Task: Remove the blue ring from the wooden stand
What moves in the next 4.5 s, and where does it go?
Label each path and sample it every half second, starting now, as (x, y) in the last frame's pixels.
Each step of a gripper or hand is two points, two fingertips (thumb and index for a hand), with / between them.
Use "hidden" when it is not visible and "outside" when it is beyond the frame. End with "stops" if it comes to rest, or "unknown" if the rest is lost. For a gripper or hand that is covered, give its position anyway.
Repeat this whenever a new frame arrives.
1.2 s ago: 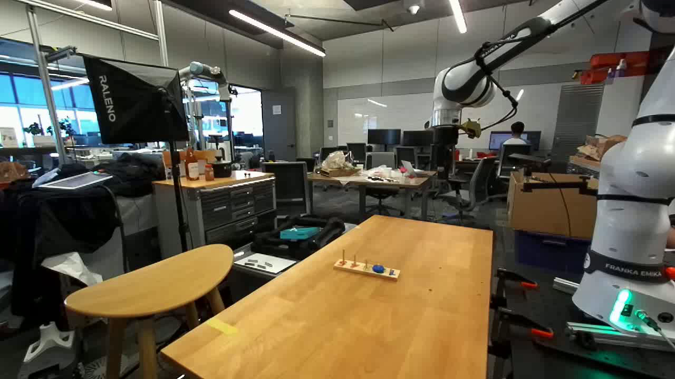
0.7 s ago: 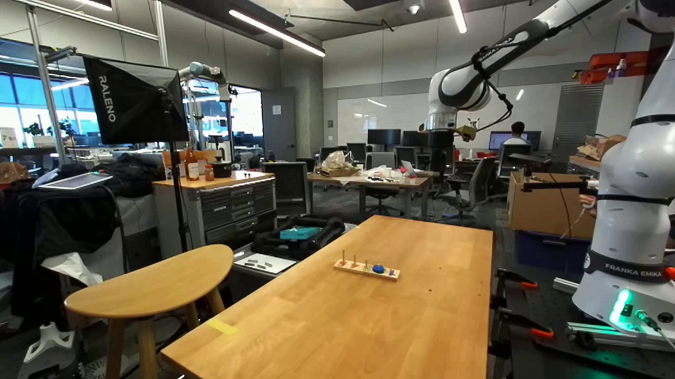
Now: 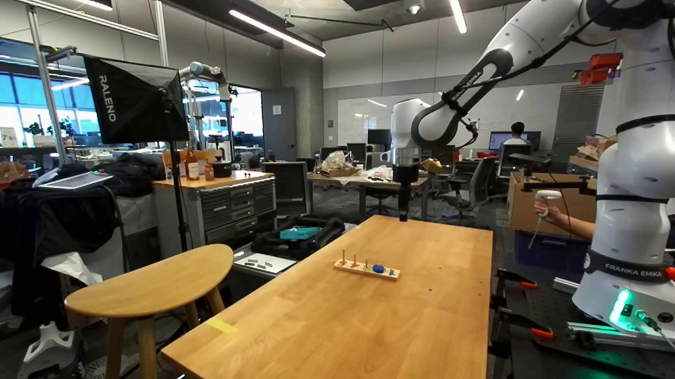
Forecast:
blue ring: (379, 268) (379, 268) (379, 268) (378, 268) (377, 268) (372, 263) (369, 242) (378, 229) (393, 247) (395, 258)
human hand: (543, 201)/(535, 204) (535, 208)/(526, 213) (532, 212)/(524, 217) (531, 214)/(523, 218) (534, 209)/(525, 212) (542, 200)/(532, 203) (553, 200)/(544, 204) (552, 220)/(543, 224) (544, 232)/(535, 236) (557, 189)/(549, 193)
gripper: (405, 212)/(404, 221) (391, 237)/(387, 249) (386, 252)/(380, 265) (384, 258)/(377, 271) (379, 265)/(374, 272) (375, 264)/(371, 270) (367, 237)/(362, 241) (383, 223)/(379, 228) (396, 245)/(392, 250) (394, 249)/(388, 259)

